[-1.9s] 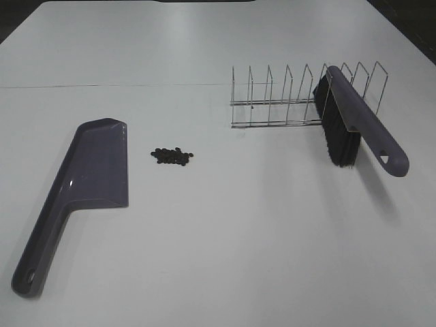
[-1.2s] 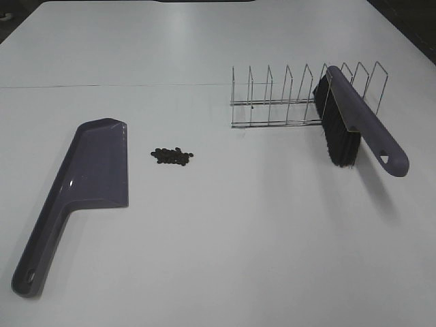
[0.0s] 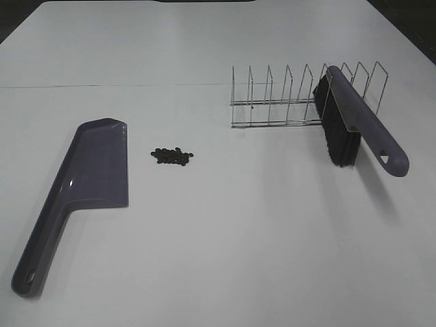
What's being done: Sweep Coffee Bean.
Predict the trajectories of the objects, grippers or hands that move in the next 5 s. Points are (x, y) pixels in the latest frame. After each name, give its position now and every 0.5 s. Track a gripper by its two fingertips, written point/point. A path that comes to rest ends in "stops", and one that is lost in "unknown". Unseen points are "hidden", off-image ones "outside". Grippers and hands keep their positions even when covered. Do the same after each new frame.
left gripper: outside outside outside outside outside (49, 227)/(2, 232) (64, 233)/(12, 239) (63, 235)/(26, 240) (58, 236)/(34, 237) stops

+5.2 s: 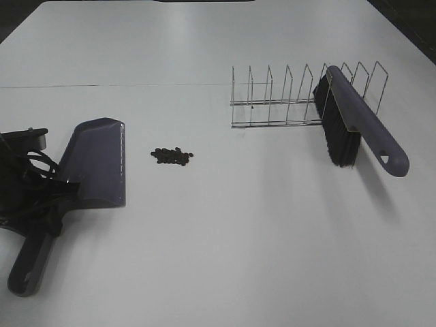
purple-grey dustpan: (76, 189) (67, 176) stops
hand brush with black bristles: (354, 123) (354, 123) (354, 123) (354, 123) (354, 123) (354, 123) (354, 123) (354, 123) (354, 123) (354, 123) (363, 113)
left gripper: (56, 236)/(34, 237) (35, 225)/(12, 224) (31, 228)/(9, 226) stops
right gripper: outside outside outside outside outside (346, 81)/(392, 79) (337, 111)/(379, 109) (331, 113)/(369, 111) (330, 113)/(366, 111) (335, 113)/(363, 110) (347, 104)/(369, 100)

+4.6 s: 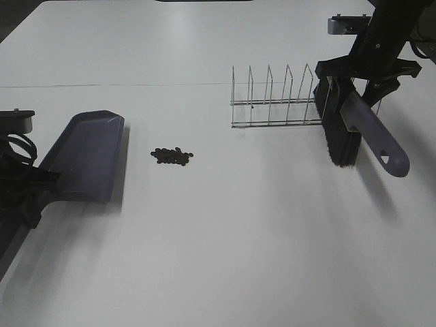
purple-grey dustpan: (67, 177) (66, 178) (66, 178) (57, 176) (66, 173) (81, 170) (85, 173) (85, 175) (87, 180) (91, 188) (91, 182)
hand brush with black bristles: (354, 123) (365, 111) (377, 100) (342, 113) (320, 127) (304, 140) (274, 148) (258, 153) (222, 160) (168, 169) (180, 131)
pile of dark coffee beans: (172, 157) (172, 157) (172, 157) (172, 157) (172, 157) (172, 157) (172, 157) (172, 157) (165, 158) (134, 165) (113, 169)
left gripper: (33, 228)/(11, 226) (32, 229)/(10, 226) (31, 229)/(8, 227) (13, 226)/(2, 223) (24, 218)/(10, 212) (41, 208)/(22, 200) (47, 210)/(27, 203) (46, 213)/(25, 205) (47, 220)/(26, 211) (53, 231)/(31, 222) (55, 225)/(33, 217)
right gripper: (337, 112)/(362, 110) (349, 102)/(370, 97) (362, 92)/(379, 84) (321, 108)/(336, 100) (299, 120)/(316, 113) (284, 129)/(305, 125) (255, 144)/(272, 136) (239, 150)/(255, 141) (201, 155)/(217, 146) (146, 159)/(165, 151) (162, 123)/(181, 114)

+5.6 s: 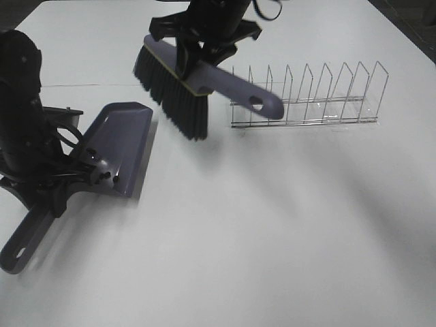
purple-grey dustpan: (91, 174) (84, 161) (82, 153) (81, 150) (84, 145) (87, 142) (88, 141) (90, 139) (90, 138) (90, 141) (100, 139)
hand brush with black bristles: (196, 86) (275, 89) (360, 121) (394, 120) (388, 122) (377, 116) (364, 99) (359, 99) (359, 105) (365, 116) (365, 117)
pile of dark coffee beans: (89, 174) (80, 160) (78, 154) (78, 151) (82, 147) (85, 145) (86, 144) (88, 143) (88, 142) (87, 145) (96, 144)
left gripper: (58, 217)/(36, 211) (54, 206)/(31, 202) (54, 200)/(31, 197) (54, 197)/(31, 194) (61, 194)/(38, 192) (65, 192)/(42, 190) (67, 191)/(43, 190) (70, 190)/(46, 188) (71, 189)/(47, 188) (70, 192)/(46, 190) (82, 191)/(58, 191)
right gripper: (182, 79)/(200, 69) (263, 80)/(281, 72) (351, 111)/(369, 102) (387, 111)/(404, 103) (379, 115)/(396, 105) (365, 108)/(382, 99) (352, 91)/(369, 84) (347, 87)/(367, 81) (348, 96)/(369, 92) (343, 95)/(378, 92) (351, 60)/(398, 56)

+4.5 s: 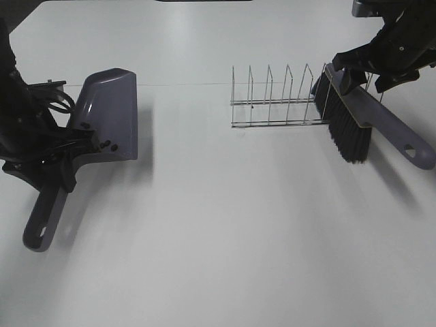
purple-grey dustpan: (90, 141) (101, 139) (118, 162) (133, 161) stops
pile of dark coffee beans: (87, 145) (97, 144) (113, 166) (127, 166) stops
left gripper: (69, 192)/(46, 191) (83, 191)/(58, 191) (102, 211)/(77, 211) (117, 205)/(94, 207) (124, 200)/(87, 204) (117, 186)/(66, 191) (62, 140)/(6, 144) outside outside outside outside
right gripper: (343, 94)/(379, 92) (352, 58)/(399, 54) outside outside outside outside outside outside outside outside outside

